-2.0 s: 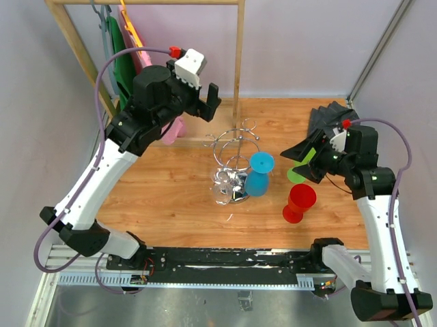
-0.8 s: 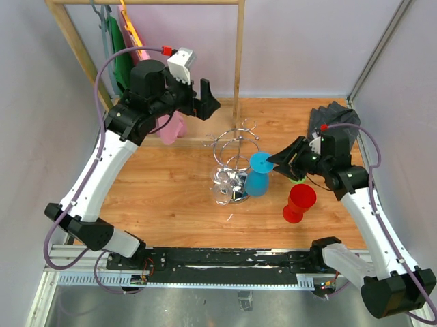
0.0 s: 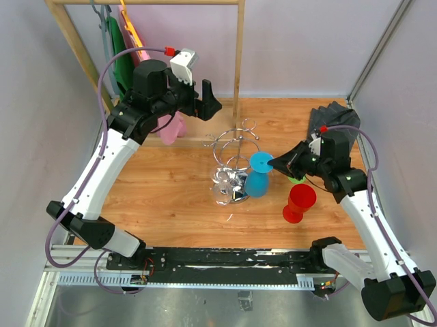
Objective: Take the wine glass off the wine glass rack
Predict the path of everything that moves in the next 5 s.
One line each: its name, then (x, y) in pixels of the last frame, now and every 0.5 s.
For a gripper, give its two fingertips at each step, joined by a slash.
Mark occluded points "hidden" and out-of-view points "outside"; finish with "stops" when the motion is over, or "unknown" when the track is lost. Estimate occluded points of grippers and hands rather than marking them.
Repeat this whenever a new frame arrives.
blue plastic wine glass: (259, 175) (259, 174) (260, 176) (263, 175) (268, 173) (275, 171) (280, 168) (288, 157) (292, 142) (289, 125) (277, 105)
robot's left gripper: (198, 95)/(221, 105) (200, 96)/(222, 106) (201, 97)/(223, 107) (203, 98)/(224, 108) (203, 100)/(224, 109) (203, 100)/(224, 109) (203, 100)/(225, 110) stops
robot's right gripper: (269, 163)/(270, 164) (268, 160)/(271, 166) (269, 162)/(272, 166) (271, 165)/(271, 166) (272, 164)/(272, 165) (284, 160)/(284, 161) (288, 160)/(289, 160) (297, 146)/(297, 146) (305, 135)/(305, 135) (308, 115)/(308, 115) (320, 64)/(320, 64)

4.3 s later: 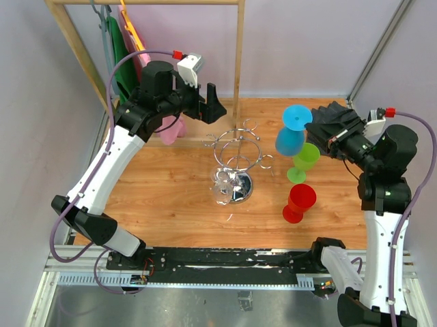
blue plastic wine glass: (293, 131) (281, 111) (268, 92) (256, 73) (243, 83) (247, 90) (238, 91) (228, 92) (218, 93) (208, 79) (195, 76)
robot's left gripper: (205, 101)/(226, 110) (206, 102)/(226, 109) (208, 94)/(222, 104) (209, 96)/(216, 113) (216, 100)/(215, 123) (215, 97)/(214, 121) (216, 94)/(214, 118) (212, 96)/(211, 115) (207, 104)/(206, 107) (204, 101)/(204, 102) (192, 95)/(193, 95)
robot's right gripper: (307, 125)/(307, 125) (315, 77)/(315, 77) (305, 55)/(305, 55) (287, 79)/(287, 79) (274, 92)/(274, 92) (279, 102)/(279, 102) (272, 105)/(272, 105) (267, 102)/(267, 102) (266, 103)/(266, 103) (259, 110)/(251, 110) (273, 128)/(271, 120)

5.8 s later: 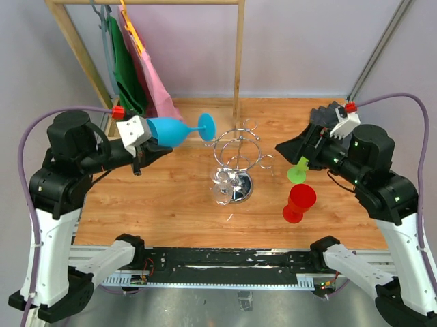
blue plastic wine glass: (176, 131) (238, 123) (271, 180) (270, 202) (265, 206) (263, 203) stops
robot's left gripper: (174, 146)/(174, 147) (225, 136)/(225, 137) (254, 190)/(254, 191) (259, 214)/(259, 214) (260, 220)/(260, 221) (262, 215)/(262, 215) (262, 215)/(262, 215) (262, 210)/(262, 218) (265, 199)/(265, 216) (270, 152)/(275, 174) (202, 81)/(223, 101)
robot's right gripper: (278, 145)/(298, 149) (329, 125)/(357, 142) (352, 138)/(380, 159) (359, 144)/(388, 165) (359, 147)/(388, 168) (358, 149)/(387, 171) (358, 149)/(386, 171) (357, 150)/(385, 171) (357, 150)/(385, 171) (352, 140)/(381, 159) (321, 146)/(343, 162)

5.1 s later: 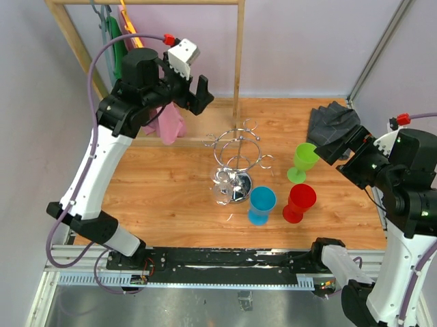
robot's left gripper: (193, 81)/(214, 97) (187, 124)/(205, 132) (196, 159)/(208, 157) (204, 168)/(212, 163) (208, 171)/(214, 166) (211, 172)/(215, 166) (212, 174)/(215, 169) (213, 175)/(215, 171) (213, 175)/(214, 173) stops
robot's right gripper: (317, 148)/(337, 165) (309, 145)/(328, 162) (307, 142)/(327, 158) (308, 145)/(329, 160) (309, 145)/(329, 161) (309, 147)/(330, 163) stops

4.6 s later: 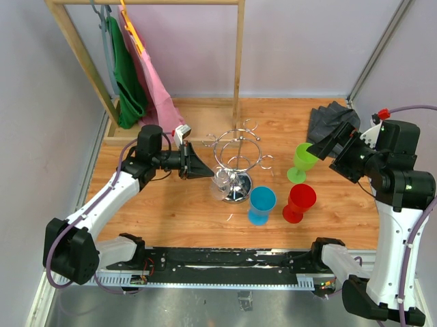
clear wine glass: (221, 185) (220, 185) (219, 187) (218, 190) (215, 193) (204, 176) (188, 169) (185, 153) (202, 135) (216, 127) (219, 136)
robot's left gripper: (214, 174)/(214, 174) (213, 176)/(213, 175) (212, 179)/(212, 179) (211, 182)/(211, 182) (207, 188)/(207, 187) (195, 172)/(195, 172) (184, 175)/(185, 175) (183, 166)/(183, 166) (199, 159)/(199, 159) (205, 154)/(205, 155) (197, 168)/(197, 168)
robot's right gripper: (310, 149)/(330, 165) (310, 150)/(331, 165) (310, 150)/(331, 165) (311, 151)/(332, 166) (310, 151)/(332, 166) (309, 149)/(330, 165) (307, 147)/(328, 162) (306, 144)/(326, 158) (305, 141)/(325, 156) (302, 117)/(321, 130) (272, 97)/(284, 104)

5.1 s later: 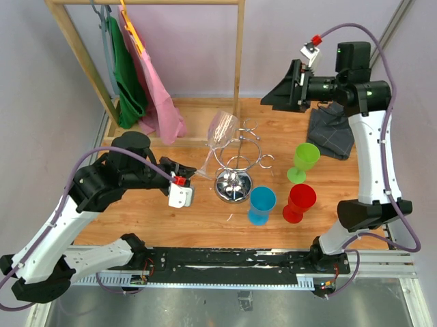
clear wine glass: (219, 140) (221, 146) (222, 154) (223, 159) (225, 166) (225, 167) (250, 125) (330, 113) (351, 154) (348, 180) (336, 197)
robot's left gripper: (196, 171)/(196, 172) (196, 181)/(196, 181) (194, 183)/(193, 183) (193, 185)/(193, 185) (192, 186)/(192, 187) (193, 186)/(192, 188) (195, 167)/(187, 190) (195, 127)/(200, 158) (194, 108)/(209, 138) (197, 104)/(214, 132) (194, 100)/(213, 128)
robot's right gripper: (262, 102)/(272, 107) (240, 112)/(246, 114) (231, 128)/(237, 128) (227, 139)/(233, 138) (227, 156)/(229, 156) (228, 158)/(229, 158) (253, 120)/(254, 120) (336, 102)/(338, 103) (349, 145)/(352, 146) (341, 171)/(344, 172) (330, 186)/(333, 187)

